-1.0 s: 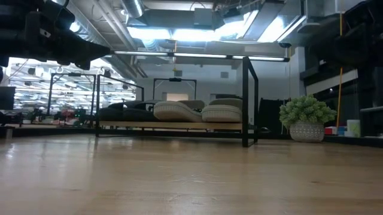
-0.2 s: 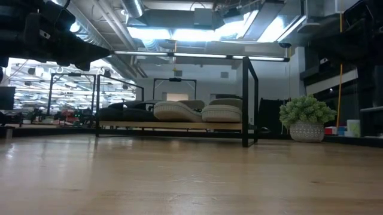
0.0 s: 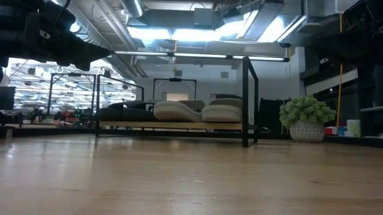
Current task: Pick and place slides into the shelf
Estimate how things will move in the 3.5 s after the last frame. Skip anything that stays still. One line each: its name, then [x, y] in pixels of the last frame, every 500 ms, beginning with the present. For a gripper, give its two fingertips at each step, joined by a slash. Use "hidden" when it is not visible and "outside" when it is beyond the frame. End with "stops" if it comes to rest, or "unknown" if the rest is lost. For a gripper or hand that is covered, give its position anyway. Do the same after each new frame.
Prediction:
robot's right gripper: [309, 48]/[308, 48] [310, 42]/[309, 42] [328, 43]/[326, 44] stops

